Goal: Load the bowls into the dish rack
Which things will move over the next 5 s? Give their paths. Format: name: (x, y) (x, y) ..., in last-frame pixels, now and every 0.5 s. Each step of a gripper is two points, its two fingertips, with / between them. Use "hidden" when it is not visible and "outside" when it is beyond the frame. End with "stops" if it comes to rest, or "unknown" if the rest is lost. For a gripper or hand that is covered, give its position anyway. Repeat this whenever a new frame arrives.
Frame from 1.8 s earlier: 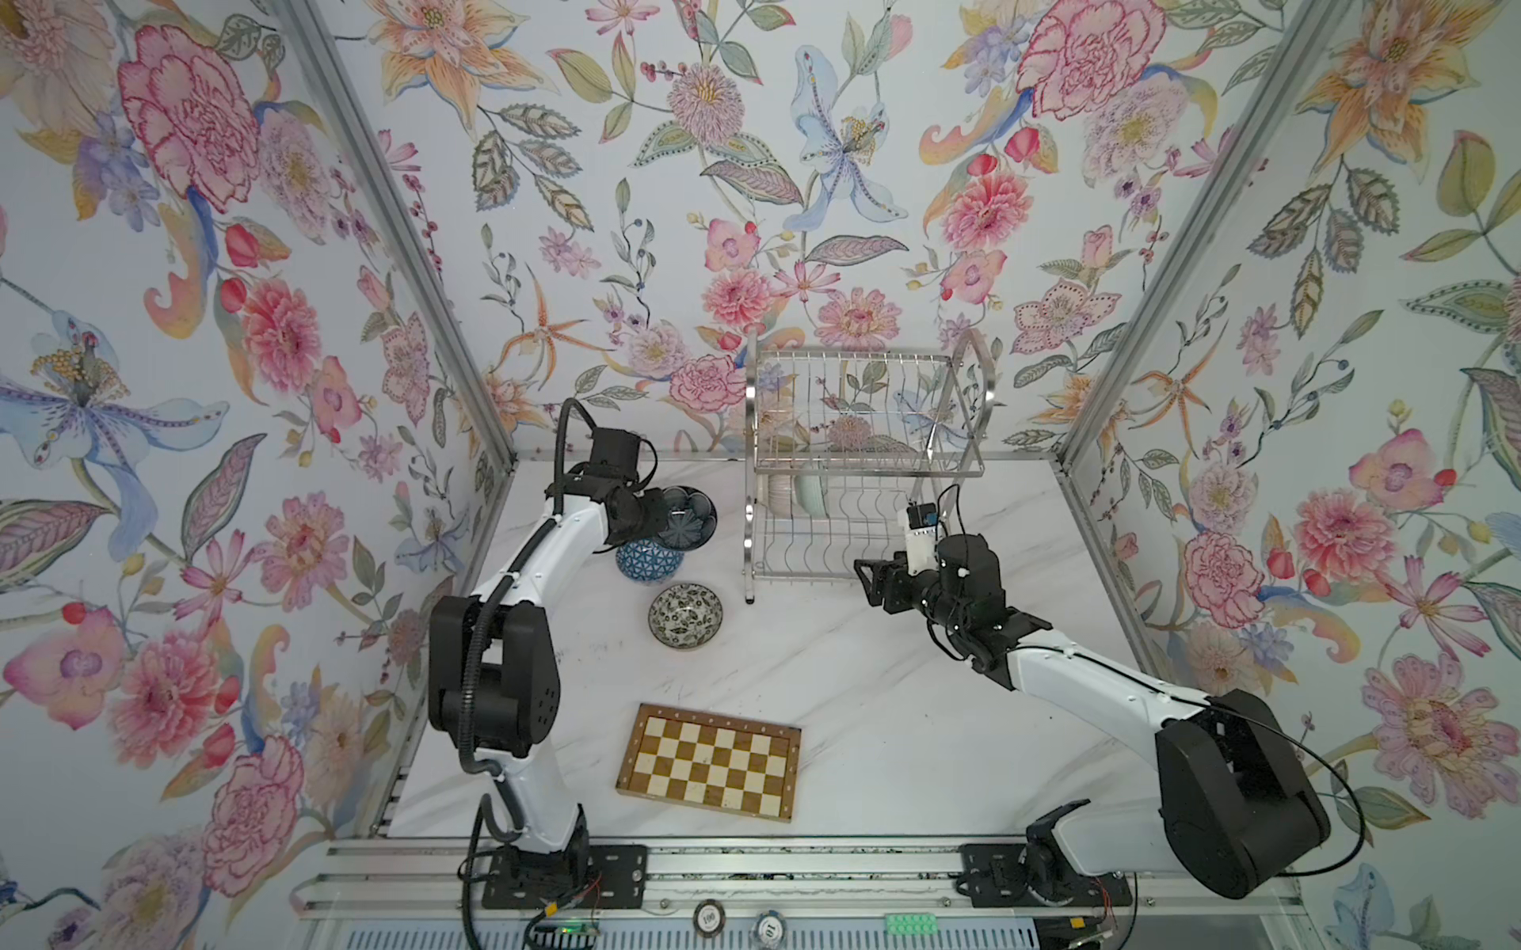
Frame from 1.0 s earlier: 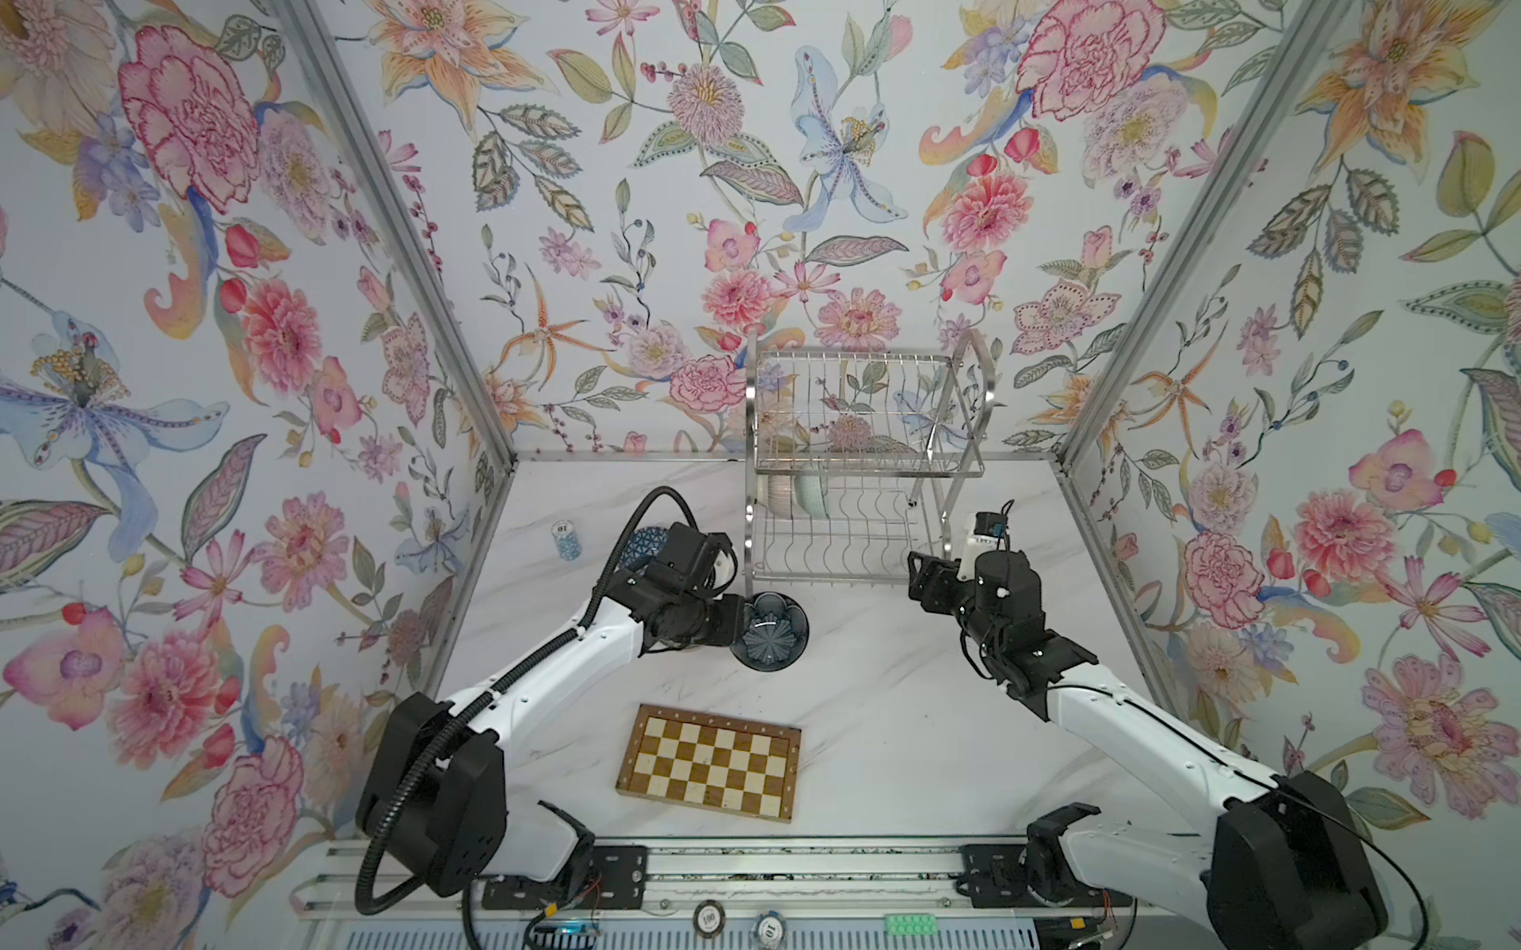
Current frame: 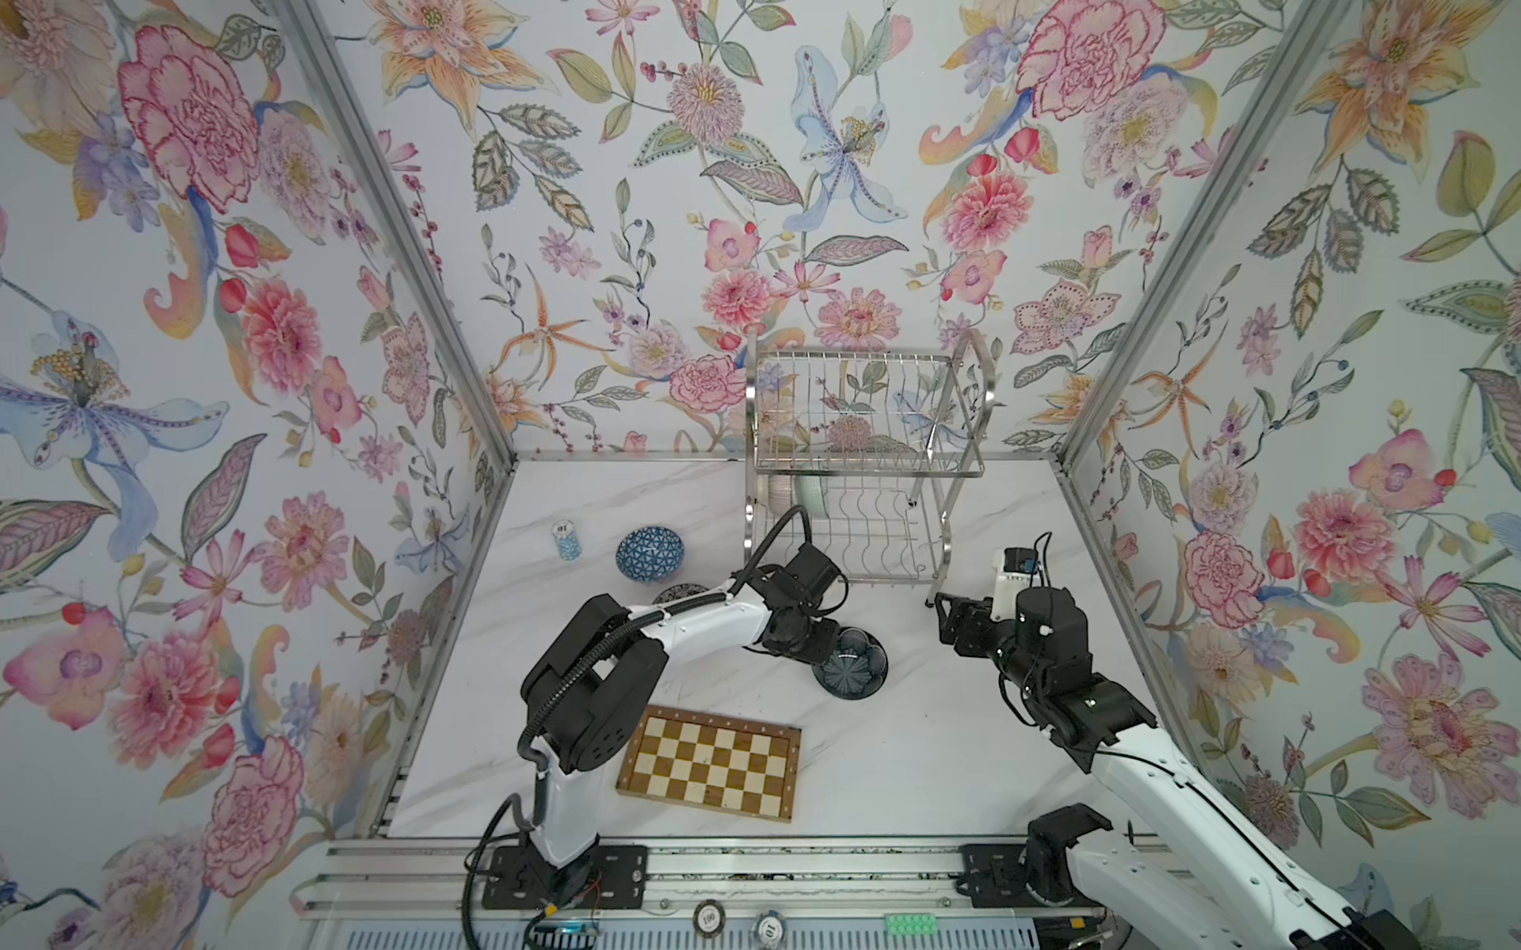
robot's left gripper: (819, 652)/(825, 653) (806, 641)/(837, 651) (707, 605)/(762, 620) (654, 564)/(711, 563) (633, 525)/(689, 522) (622, 530)/(679, 534) (593, 530)/(654, 526) (588, 531)/(649, 525) (589, 532)/(650, 526) (604, 538)/(662, 535) (619, 540)/(675, 539)
robot's right gripper: (937, 597)/(980, 599) (915, 590)/(959, 585) (861, 631)/(899, 608) (827, 667)/(852, 632) (825, 683)/(846, 648) (819, 696)/(834, 671) (816, 699)/(826, 684) (822, 699)/(829, 688) (827, 693)/(830, 689) (829, 685)/(830, 684) (828, 659)/(829, 658)

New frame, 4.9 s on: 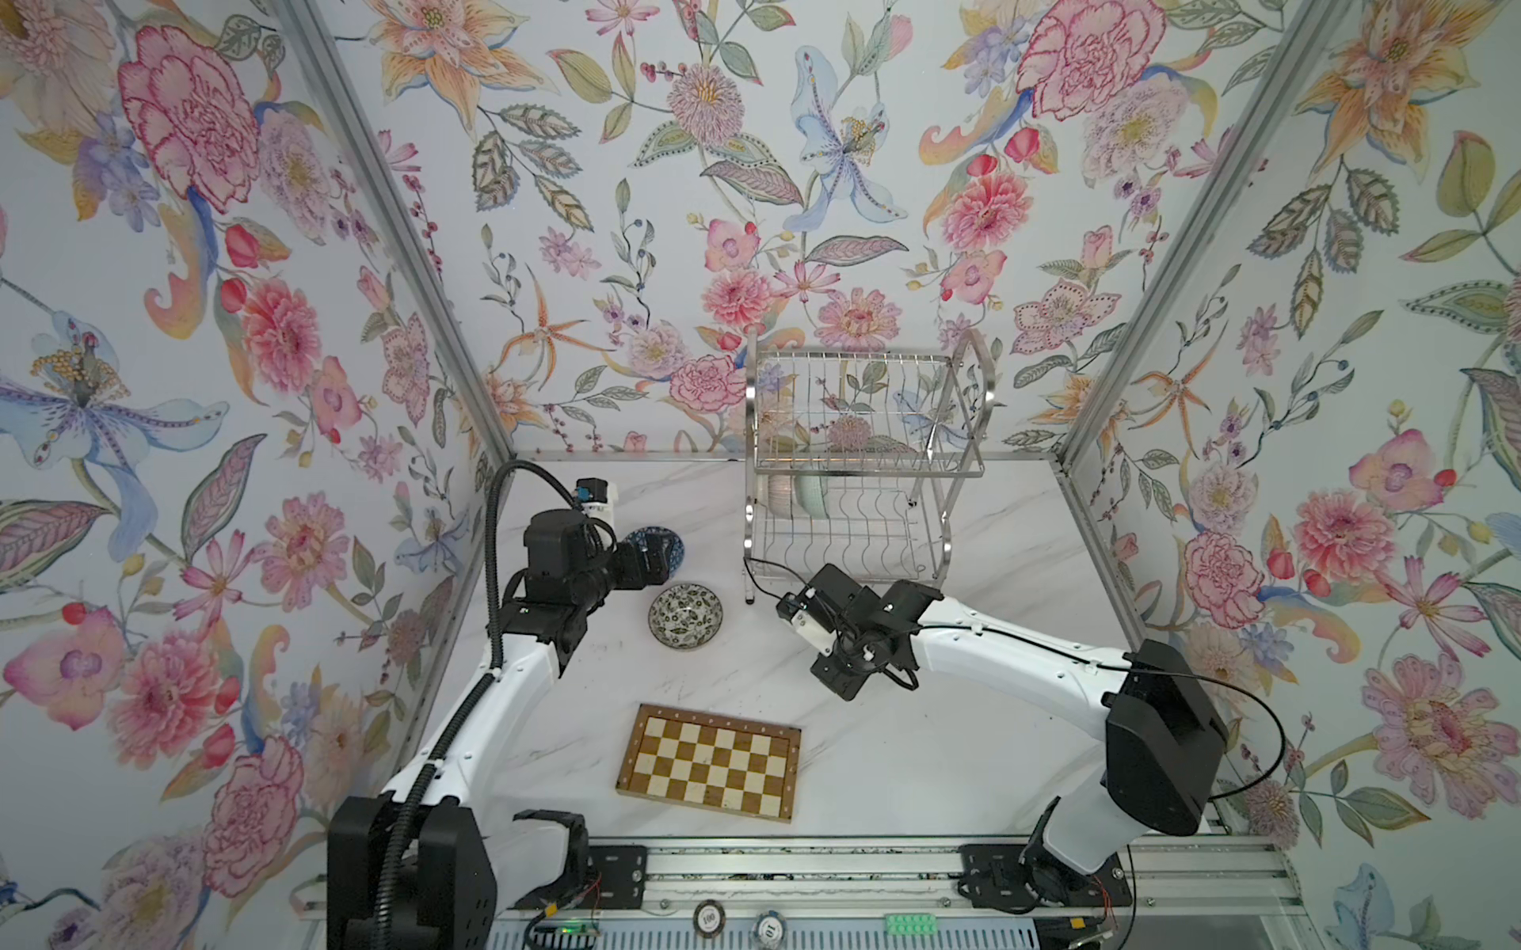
dark blue patterned bowl with grey outside: (844, 641) (835, 614) (832, 584) (841, 563) (853, 546) (843, 546) (832, 543) (812, 536) (793, 535) stops
robot's left gripper: (617, 539)/(673, 538) (634, 543)/(689, 545) (651, 548)/(704, 556) (662, 551)/(714, 562) (671, 554)/(722, 568) (674, 555)/(725, 569) (676, 555)/(727, 570) (679, 558)/(729, 573) stops
robot's right gripper: (830, 667)/(831, 665) (806, 627)/(807, 626) (800, 600)/(801, 598) (812, 572)/(813, 571) (829, 548)/(830, 548) (831, 543)/(832, 543) (834, 532)/(835, 533) (814, 519)/(814, 520) (798, 520)/(798, 520) (789, 523)/(789, 524) (784, 525)/(784, 525)

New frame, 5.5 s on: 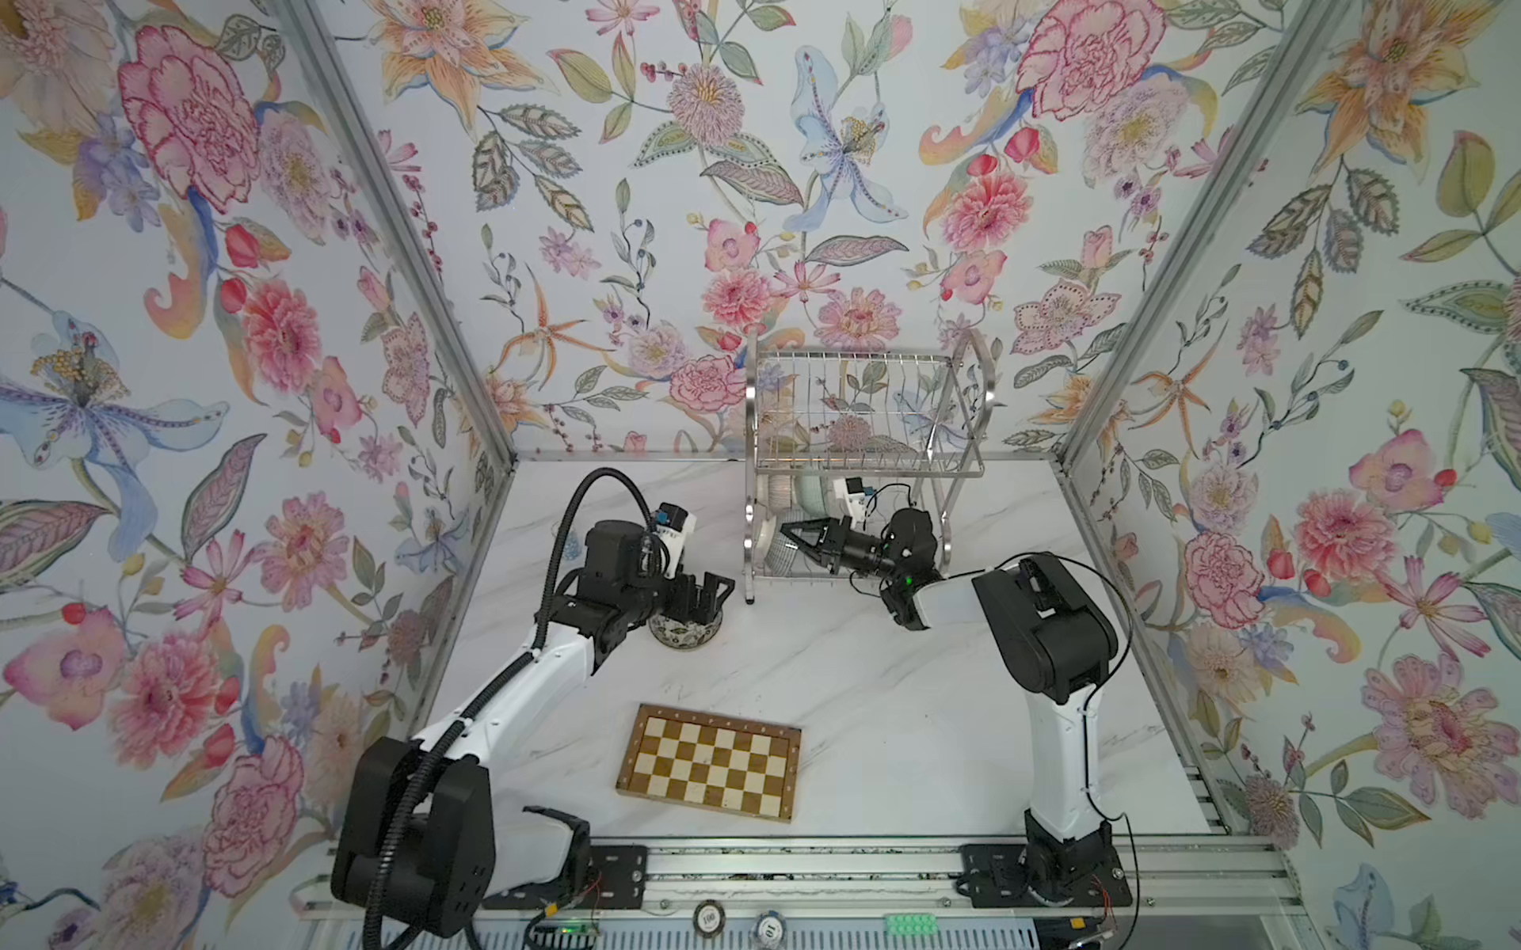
robot's left gripper: (684, 569)/(733, 585) (684, 570)/(733, 586) (683, 571)/(733, 587) (678, 568)/(729, 584) (659, 560)/(714, 573) (638, 555)/(698, 564) (632, 554)/(692, 563) (632, 560)/(692, 565) (629, 576)/(689, 574) (628, 608)/(686, 602) (627, 622)/(682, 616)
robot's right gripper: (783, 530)/(783, 530) (782, 532)/(783, 533) (779, 532)/(779, 533) (769, 535)/(772, 538) (772, 523)/(777, 528) (786, 522)/(793, 529) (818, 530)/(826, 538) (849, 547)/(860, 550) (832, 586)/(855, 576) (809, 614)/(832, 597) (782, 622)/(804, 597)

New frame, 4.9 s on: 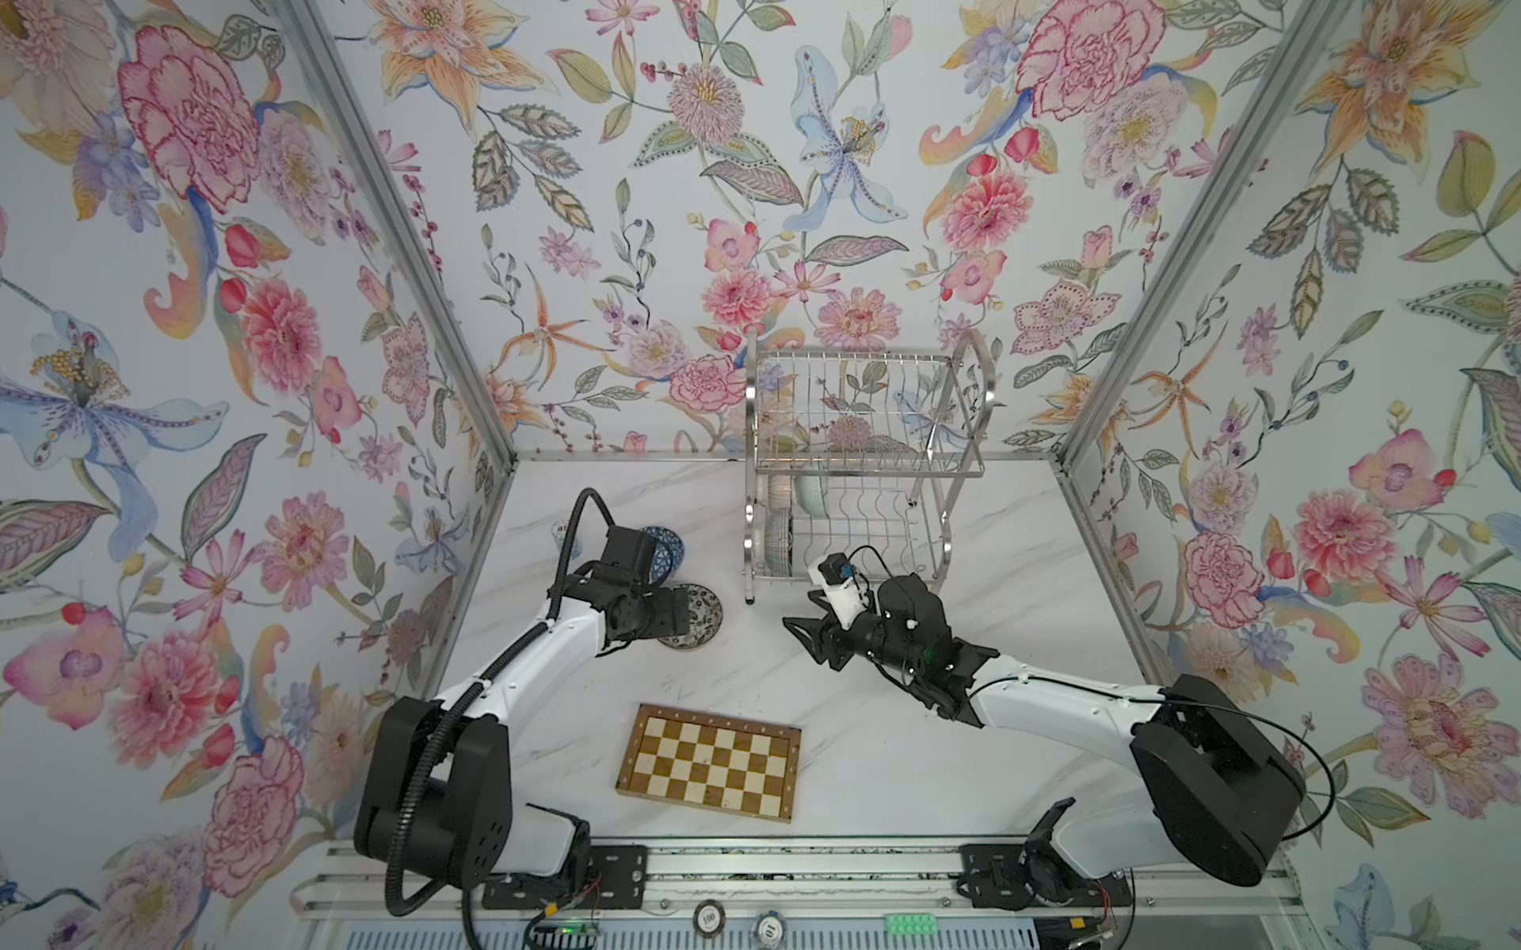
black-and-white floral bowl with pink outside: (684, 615) (684, 615) (684, 615) (688, 616) (712, 628) (761, 650) (818, 661) (832, 665) stops
robot's left gripper: (626, 622)/(683, 616) (634, 625)/(678, 620) (642, 635)/(673, 630) (656, 632)/(665, 630) (667, 629)/(673, 628) (732, 648)/(737, 649) (793, 652)/(798, 654) (800, 651)/(817, 658) (776, 621)/(819, 636) (725, 602)/(776, 613) (660, 578)/(711, 577)
robot's right gripper: (785, 621)/(807, 596) (776, 625)/(797, 598) (777, 627)/(798, 600) (779, 624)/(802, 597) (792, 599)/(817, 578) (849, 566)/(879, 558) (944, 551)/(978, 557) (964, 561)/(999, 570) (952, 555)/(987, 563) (881, 562)/(914, 556) (800, 620)/(825, 596)

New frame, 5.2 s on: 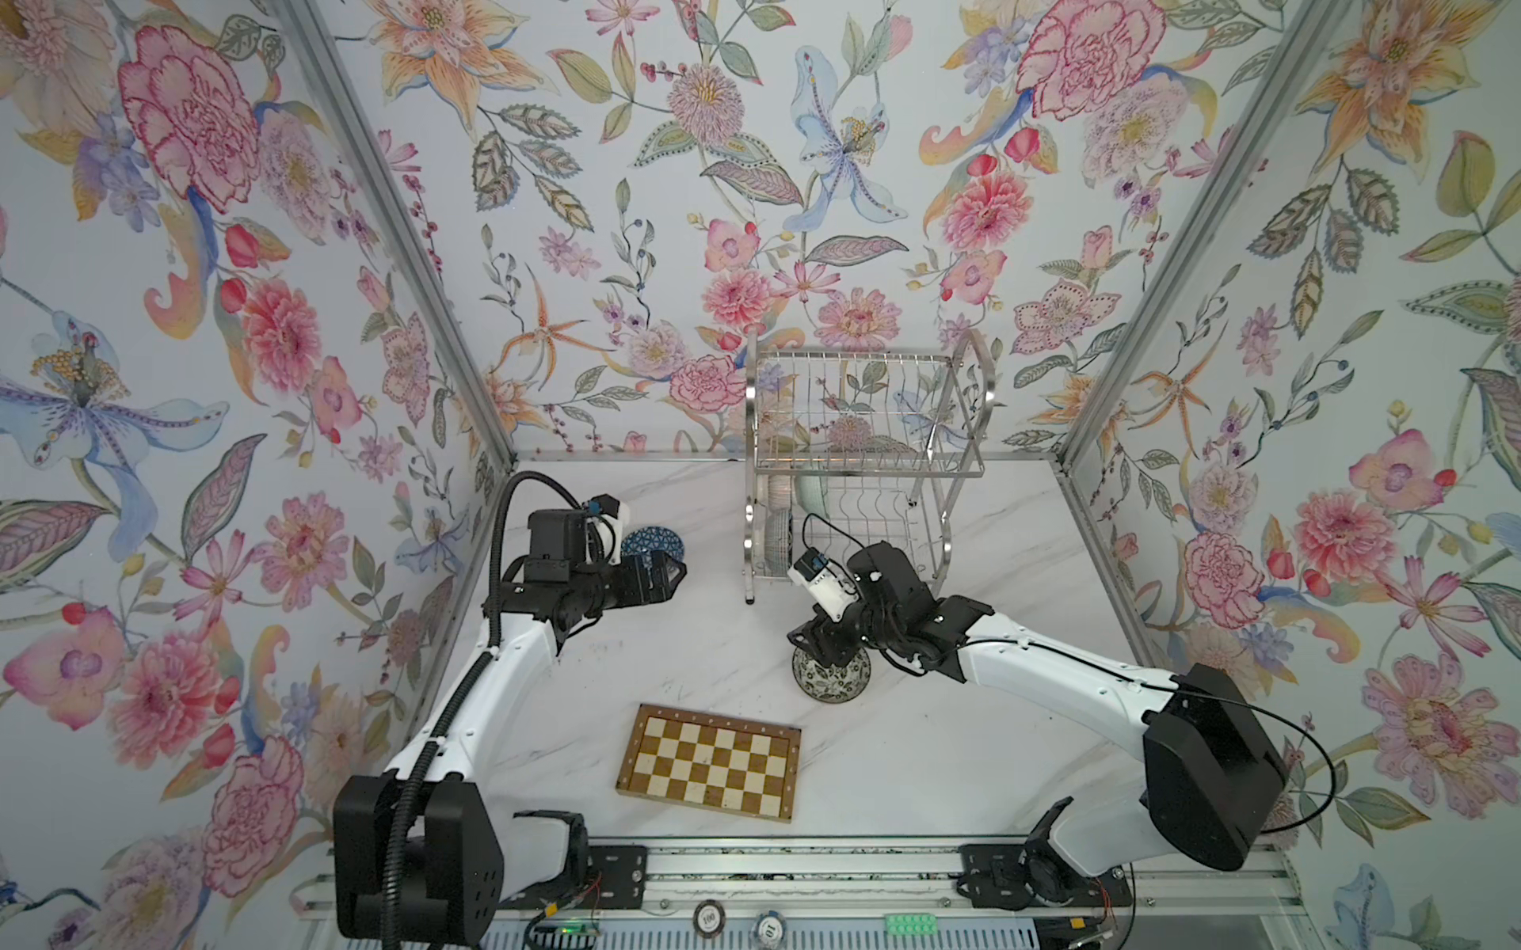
black-and-white floral bowl with pink outside: (832, 665) (832, 665) (832, 665) (832, 665) (832, 665) (832, 665) (832, 665) (830, 654) (827, 636) (829, 598) (846, 560)
robot's left gripper: (635, 577)/(685, 570) (585, 577)/(641, 561) (559, 582)/(619, 562) (543, 587)/(605, 565) (543, 587)/(605, 565) (543, 587)/(605, 565) (543, 586)/(605, 565) (544, 586)/(606, 564) (552, 585)/(612, 564) (568, 579)/(627, 563) (580, 577)/(637, 563)
robot's right gripper: (789, 637)/(811, 610) (784, 673)/(802, 641) (789, 695)/(806, 663) (803, 709)/(817, 679) (800, 709)/(811, 687) (800, 700)/(806, 690) (803, 696)/(807, 688) (805, 686)/(806, 685) (805, 667)/(805, 666) (804, 622)/(805, 621) (819, 579)/(820, 579)

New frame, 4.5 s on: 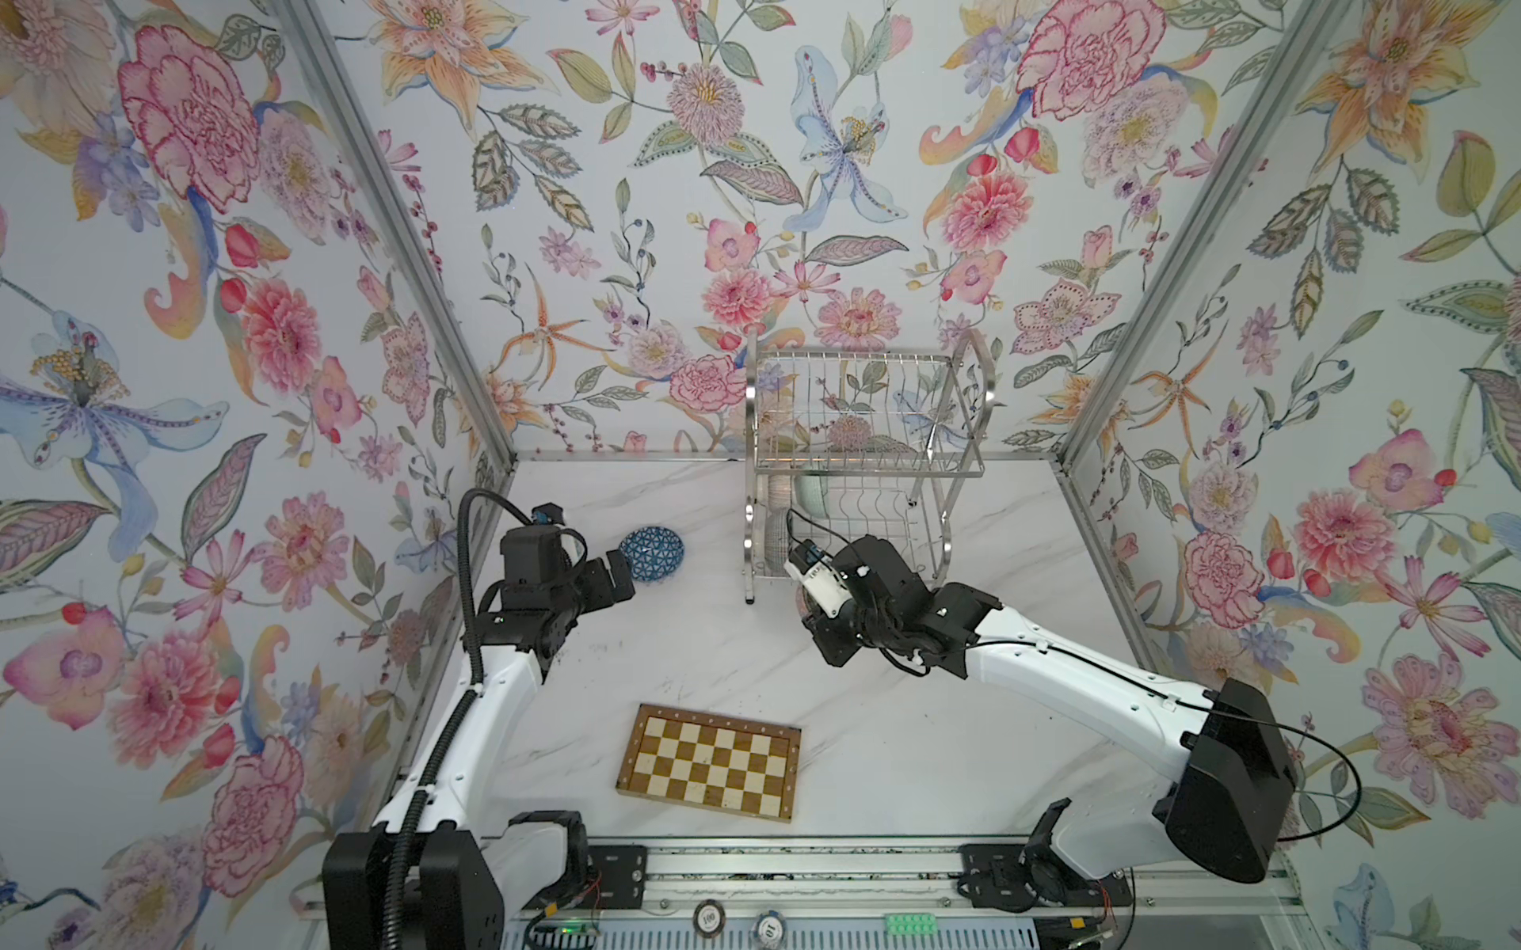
black-and-white floral bowl with pink outside: (829, 598) (846, 560) (855, 540) (858, 531) (857, 531) (854, 533) (845, 537) (831, 530) (826, 531) stops
robot's left gripper: (568, 579)/(627, 563) (580, 577)/(637, 563) (588, 575)/(644, 562) (590, 574)/(646, 561) (637, 578)/(687, 579) (674, 583)/(719, 600) (678, 582)/(722, 602) (681, 583)/(724, 604) stops
robot's right gripper: (804, 622)/(805, 621) (819, 579)/(820, 579) (835, 530)/(835, 530) (845, 525)/(846, 525) (848, 522)/(848, 523) (849, 522)/(849, 523) (842, 525)/(843, 525) (834, 518)/(834, 518) stops

